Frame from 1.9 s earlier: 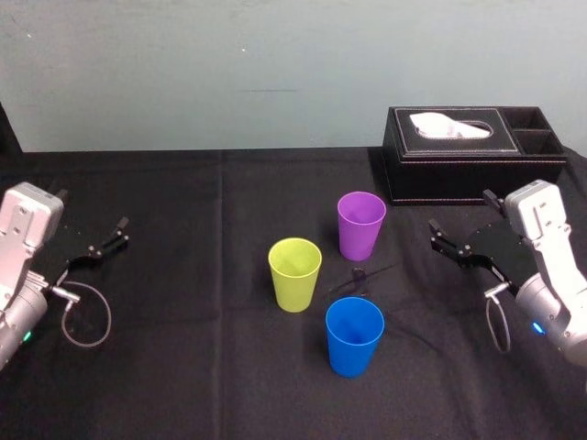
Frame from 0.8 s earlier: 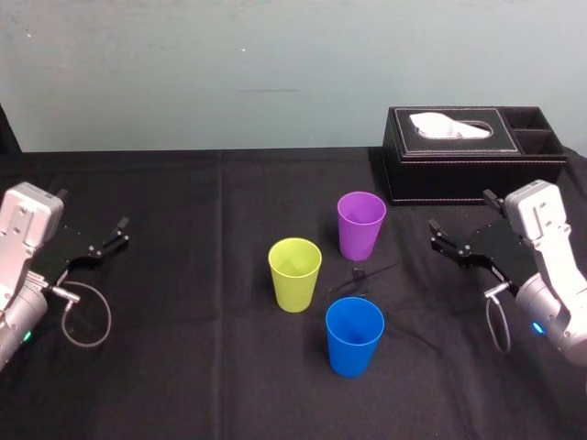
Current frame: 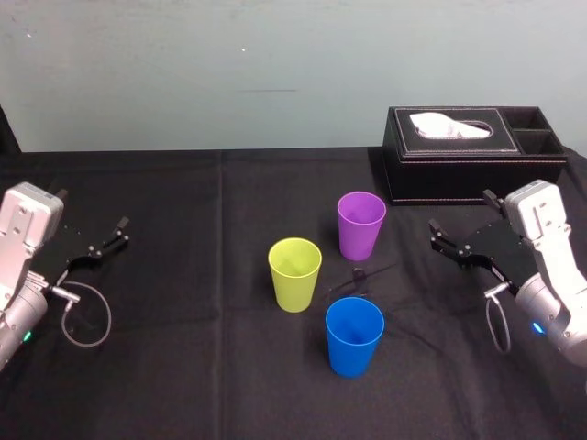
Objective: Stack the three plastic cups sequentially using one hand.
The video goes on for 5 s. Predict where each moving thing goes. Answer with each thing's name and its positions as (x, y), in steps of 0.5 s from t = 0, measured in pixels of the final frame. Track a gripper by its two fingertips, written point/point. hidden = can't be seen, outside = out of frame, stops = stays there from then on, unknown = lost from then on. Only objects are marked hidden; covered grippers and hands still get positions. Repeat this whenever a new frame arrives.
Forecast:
robot's right gripper: (430, 218)/(480, 192) (438, 216)/(490, 192) (468, 216)/(521, 195) (474, 241)/(522, 214) (456, 289)/(497, 252) (430, 325)/(466, 281) (408, 339)/(443, 293) (383, 352)/(417, 304) (367, 357)/(401, 309) (358, 357)/(392, 310) (353, 354)/(388, 307)

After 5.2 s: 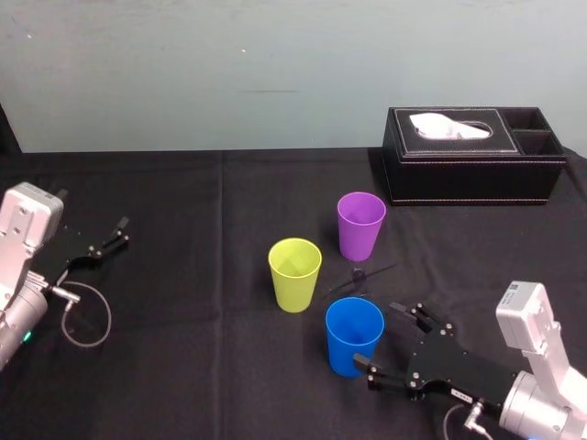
blue plastic cup: (353, 335) (353, 335) (353, 335) (353, 334) (354, 334) (356, 333) (365, 321) (382, 274) (380, 224) (380, 190) (378, 180)
robot's right gripper: (351, 354)/(385, 307) (344, 354)/(379, 308) (334, 349)/(368, 305) (324, 346)/(359, 303) (329, 340)/(355, 307) (330, 339)/(355, 307) (340, 328)/(366, 298) (356, 277)/(384, 247) (352, 225)/(382, 197) (355, 187)/(386, 163) (352, 177)/(383, 155)

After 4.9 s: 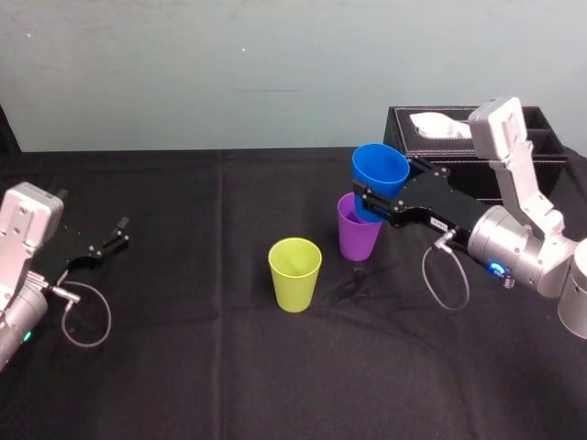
blue plastic cup: (379, 181) (372, 176) (370, 181) (367, 187) (364, 200) (359, 214) stops
robot's right gripper: (354, 179)/(384, 157) (348, 173)/(378, 152) (345, 178)/(375, 157) (344, 183)/(373, 163) (341, 194)/(370, 174) (338, 197)/(375, 171) (337, 198)/(377, 169) (345, 203)/(385, 173) (353, 249)/(390, 214) (333, 298)/(368, 260) (316, 301)/(351, 263)

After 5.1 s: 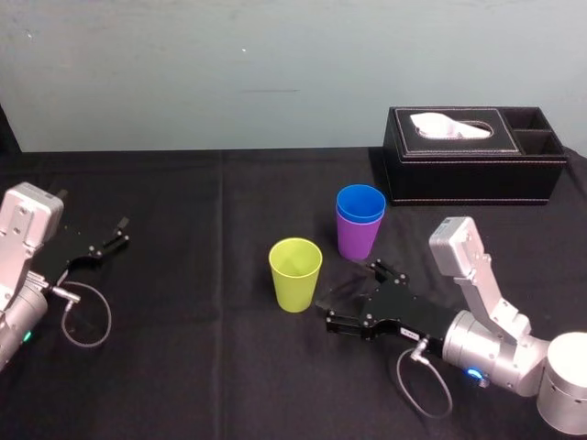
lime green plastic cup: (294, 273) (294, 273) (294, 273) (294, 273) (295, 272) (298, 269) (299, 267) (309, 252) (332, 213) (359, 172) (382, 159)
robot's right gripper: (313, 301)/(348, 263) (300, 293)/(335, 256) (289, 290)/(323, 253) (276, 285)/(310, 249) (273, 282)/(307, 246) (277, 276)/(302, 250) (277, 276)/(302, 250) (286, 265)/(313, 239) (309, 219)/(339, 192) (338, 173)/(370, 148) (359, 163)/(390, 142)

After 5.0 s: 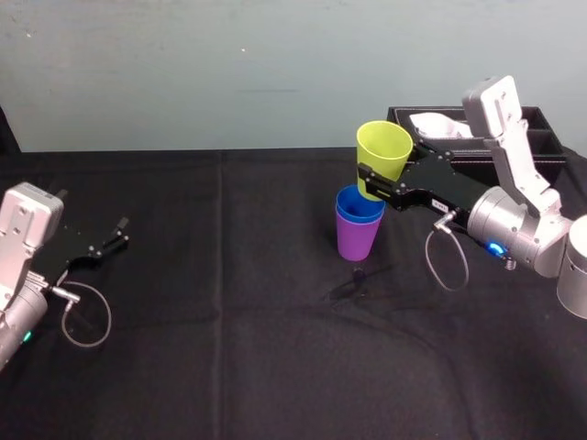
lime green plastic cup: (382, 159) (376, 165) (371, 170) (365, 175) (363, 183) (361, 202) (360, 212) stops
robot's right gripper: (359, 163)/(390, 142) (353, 170)/(384, 149) (348, 174)/(379, 153) (343, 180)/(373, 158) (341, 183)/(371, 161) (337, 186)/(378, 157) (337, 186)/(378, 157) (348, 187)/(390, 158) (397, 201)/(442, 174) (430, 227)/(474, 203) (430, 229)/(474, 206)

